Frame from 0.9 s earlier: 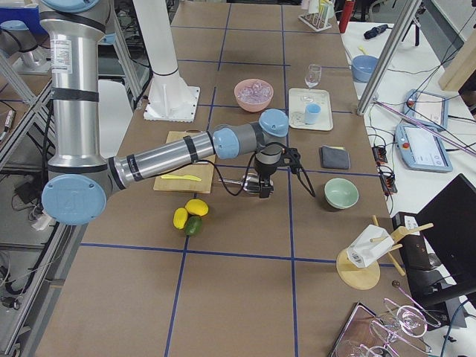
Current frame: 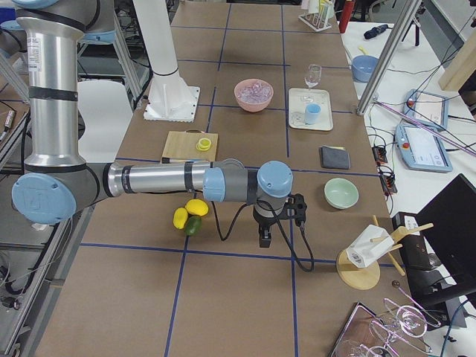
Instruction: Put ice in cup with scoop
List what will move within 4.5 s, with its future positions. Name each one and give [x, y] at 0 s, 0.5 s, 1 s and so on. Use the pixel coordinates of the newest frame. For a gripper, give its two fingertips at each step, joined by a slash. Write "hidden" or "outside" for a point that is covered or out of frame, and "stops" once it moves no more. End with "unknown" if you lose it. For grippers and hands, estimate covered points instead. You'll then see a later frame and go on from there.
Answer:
robot's right gripper: [262, 215]/[263, 241] [261, 223]/[261, 249] stops

